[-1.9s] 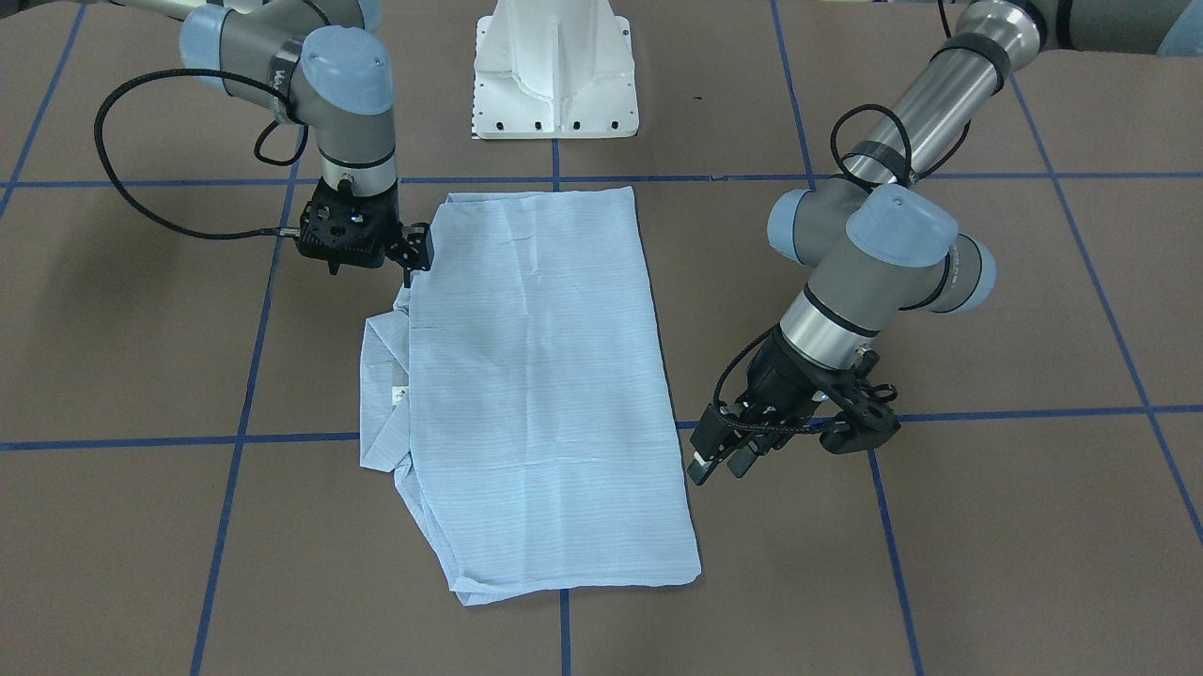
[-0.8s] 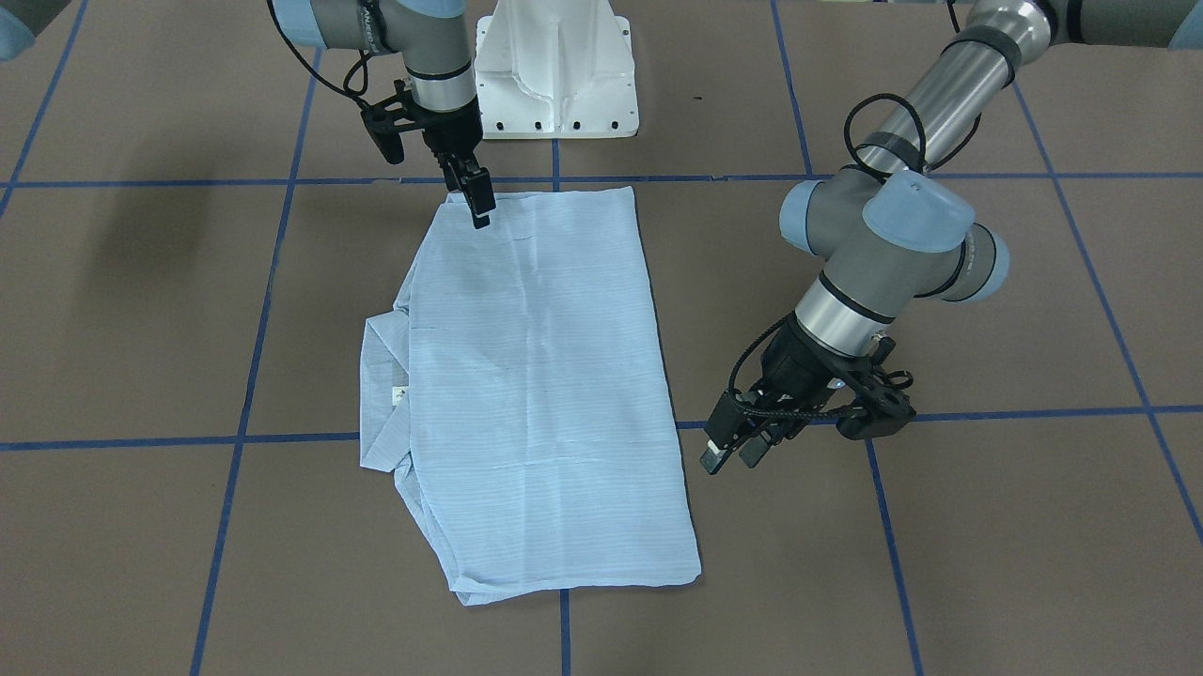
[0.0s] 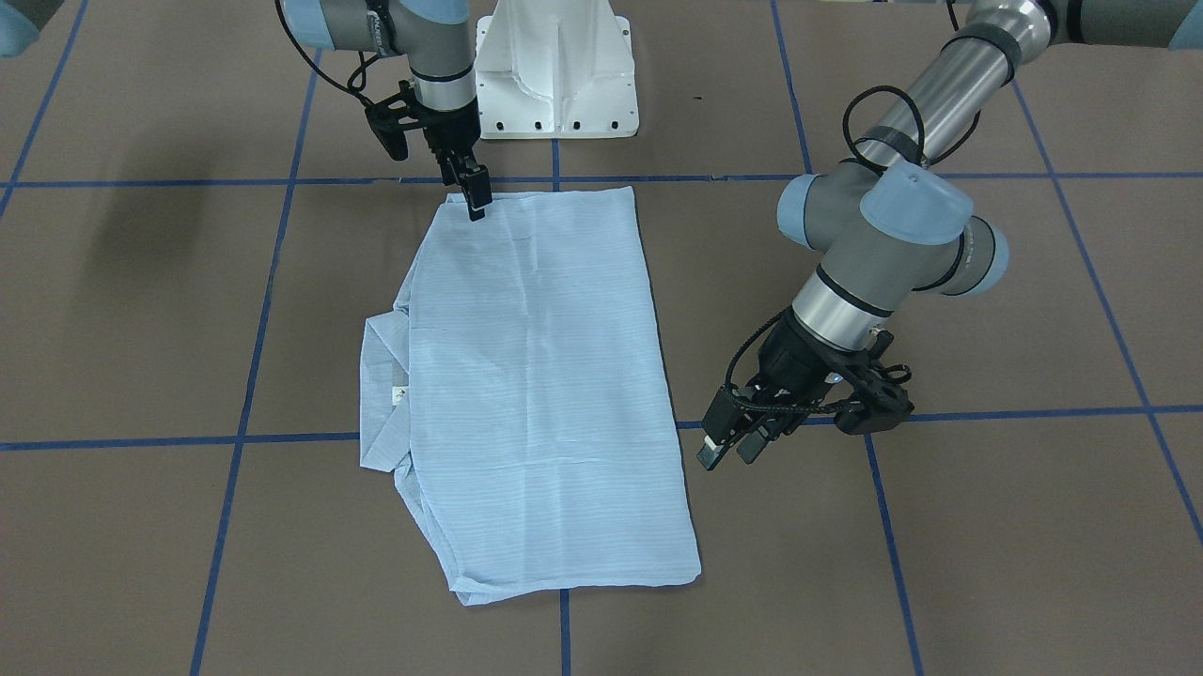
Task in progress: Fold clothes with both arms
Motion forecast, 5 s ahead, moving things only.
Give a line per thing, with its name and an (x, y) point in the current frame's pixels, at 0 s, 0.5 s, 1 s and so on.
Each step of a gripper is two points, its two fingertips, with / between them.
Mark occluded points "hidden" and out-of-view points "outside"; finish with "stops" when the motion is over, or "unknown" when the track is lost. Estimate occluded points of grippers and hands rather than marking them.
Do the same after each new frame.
light blue shirt: (530, 396) (530, 396) (530, 396) (530, 395) (529, 390) (527, 380) (524, 370) (524, 370) (524, 370) (523, 363) (522, 354)
robot's left gripper: (741, 460)/(704, 465) (739, 458)/(702, 462) (743, 455)/(706, 460) (741, 449)/(705, 453) (719, 373)/(686, 375) (681, 264)/(651, 269) (659, 210)/(632, 217) (653, 191)/(627, 198) (645, 185)/(623, 191) (637, 184)/(626, 187) (626, 178)/(626, 178)
robot's right gripper: (477, 218)/(452, 186) (471, 217)/(452, 192) (464, 213)/(457, 203) (466, 205)/(466, 204) (469, 192)/(469, 192) (471, 177)/(470, 177) stops

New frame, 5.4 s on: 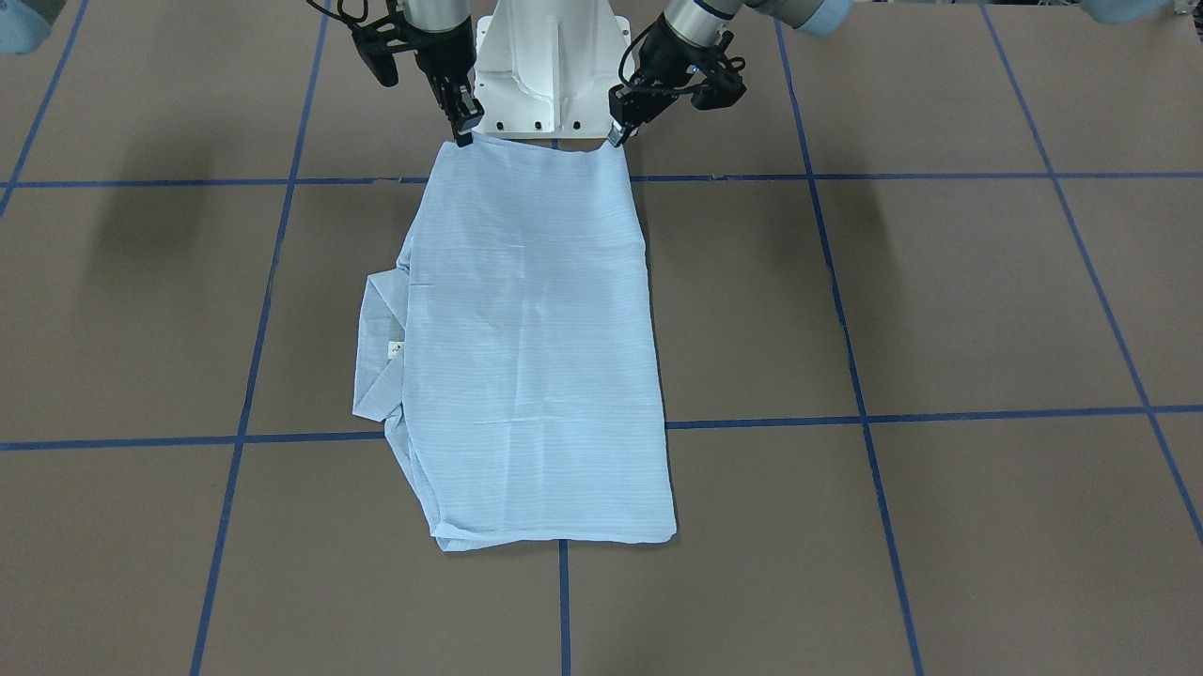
light blue shirt: (521, 347) (522, 373) (522, 399) (531, 419) (540, 437) (544, 446) (548, 455) stops
robot's left gripper: (613, 148)/(613, 148) (612, 166)/(612, 166) (648, 284)/(648, 284) (665, 399)/(664, 400) (678, 504)/(677, 505) (718, 548)/(704, 555) (795, 543)/(737, 564) (938, 494)/(867, 485) (1106, 411)/(1031, 387) (1199, 335)/(1120, 308) outside/(1137, 284)
robot's right gripper: (465, 147)/(465, 146) (451, 157)/(451, 156) (435, 253)/(435, 253) (454, 400)/(454, 399) (458, 501)/(458, 501) (430, 573)/(404, 545) (349, 592)/(297, 545) (155, 515)/(79, 494) outside outside outside

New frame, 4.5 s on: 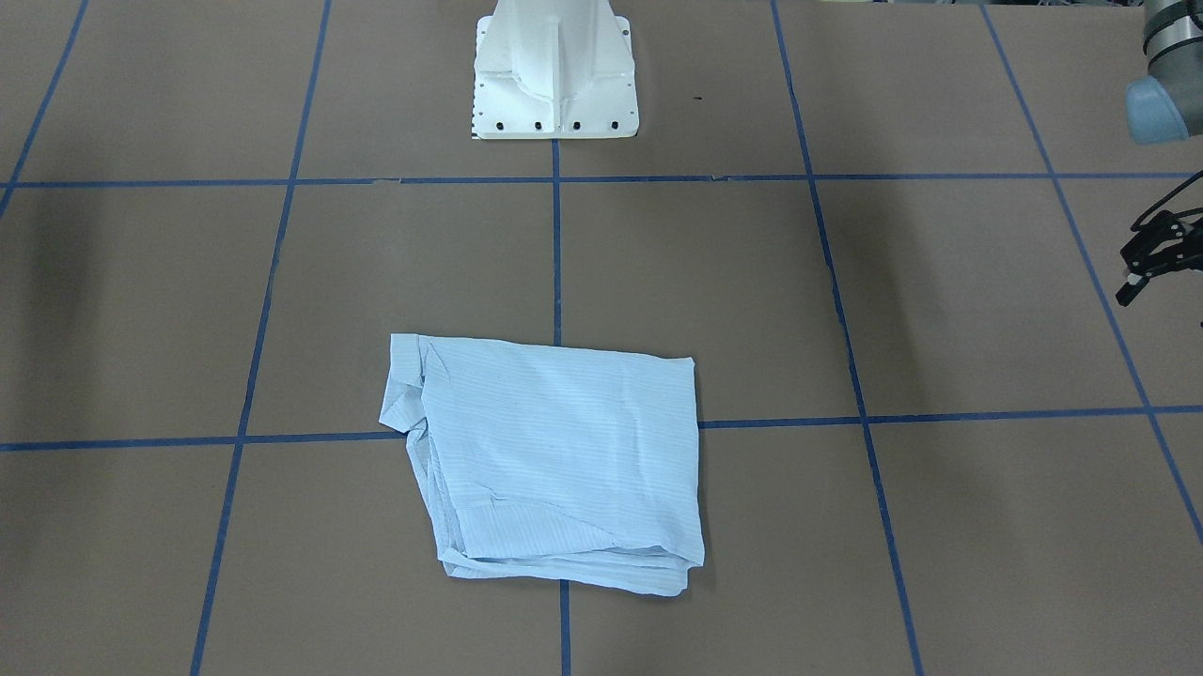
robot's left gripper: (1201, 333)/(1122, 306) outside/(1137, 282) outside/(1134, 277) outside/(1134, 278) outside/(1135, 275) outside/(1133, 273) outside/(1133, 273) outside/(1135, 276) outside/(1137, 279) outside/(1179, 290) outside

